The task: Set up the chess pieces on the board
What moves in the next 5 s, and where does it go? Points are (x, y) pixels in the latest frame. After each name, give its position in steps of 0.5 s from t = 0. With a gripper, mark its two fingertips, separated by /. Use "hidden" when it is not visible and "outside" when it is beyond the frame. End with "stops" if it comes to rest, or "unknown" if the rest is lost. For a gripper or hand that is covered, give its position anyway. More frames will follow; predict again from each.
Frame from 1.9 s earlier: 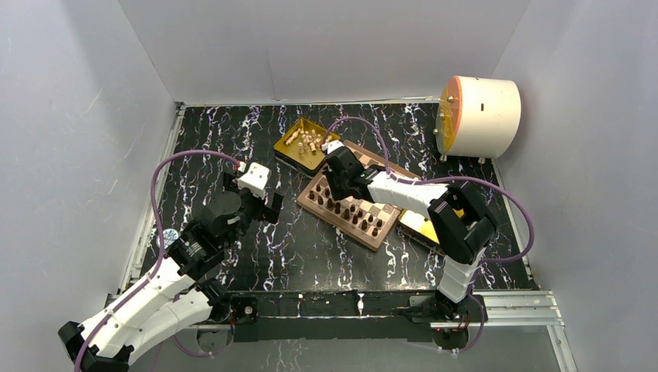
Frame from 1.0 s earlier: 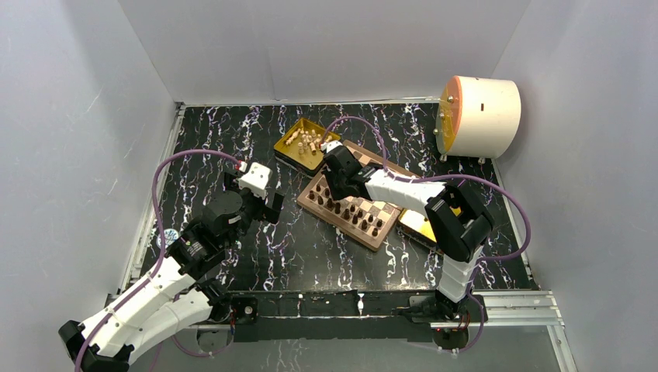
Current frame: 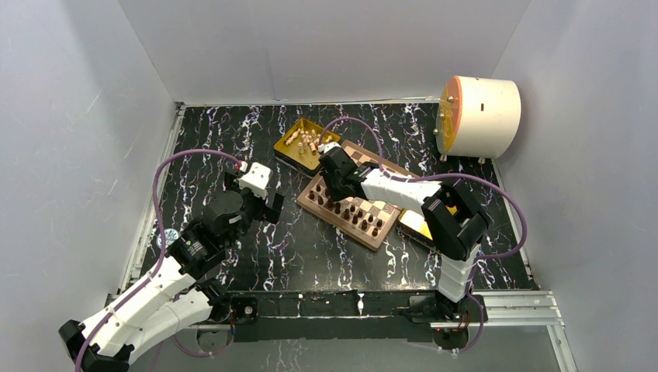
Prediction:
dark chess piece: hidden hidden (428, 216) (428, 216) (428, 216) (428, 216) (428, 216) (428, 216) hidden (394, 165) (389, 156)
robot's left gripper: (251, 179)/(282, 194) (251, 179)/(282, 194) (254, 182)/(286, 195) (274, 188)/(302, 203) (271, 191)/(298, 205) (271, 190)/(297, 203) (271, 190)/(297, 203) (274, 192)/(297, 203) (297, 185)/(313, 191) (334, 165)/(346, 167) (368, 163)/(379, 167)
robot's right gripper: (333, 195)/(337, 194) (331, 194)/(337, 192) (334, 186)/(342, 183) (390, 176)/(398, 176) (430, 200)/(438, 203) (427, 209)/(435, 213) (425, 213)/(431, 216) (429, 204)/(433, 205) (415, 179)/(418, 181) (392, 162)/(394, 166) (391, 153)/(391, 157)

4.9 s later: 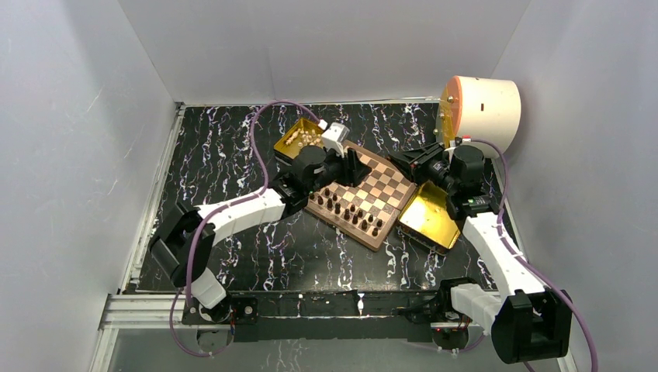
robot's left gripper: (360, 163)/(371, 168) (381, 159)/(389, 163) (382, 158)/(390, 163) (386, 161)/(393, 165) (388, 159)/(395, 164) (391, 161)/(393, 163) (390, 167)/(393, 168) (369, 180)/(372, 181) (355, 188)/(358, 189) (344, 192)/(347, 194) (344, 196)/(346, 198)
robot's right gripper: (391, 153)/(391, 157) (390, 154)/(390, 157) (390, 155)/(390, 159) (390, 155)/(390, 159) (391, 156)/(391, 160) (391, 158)/(391, 162) (392, 163)/(393, 170) (391, 177)/(399, 192) (396, 189)/(414, 201) (400, 189)/(421, 200) (403, 186)/(425, 196)

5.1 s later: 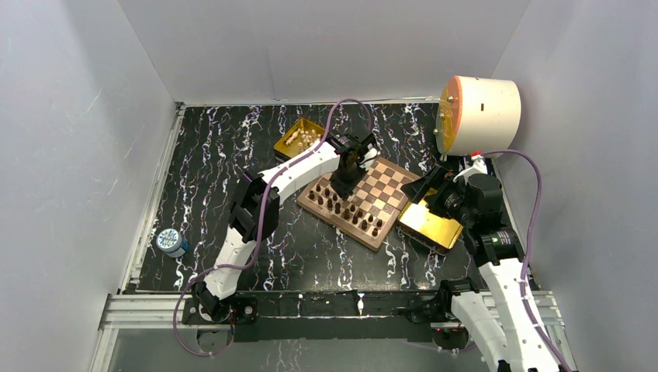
robot's left gripper: (343, 198)/(345, 200) (341, 198)/(344, 200) (342, 200)/(345, 201) (342, 200)/(345, 202) (342, 201)/(344, 203) (342, 200)/(346, 203) (342, 198)/(347, 201) (343, 200)/(346, 203) (344, 198)/(349, 202) (332, 158)/(359, 167) (292, 164)/(322, 170)

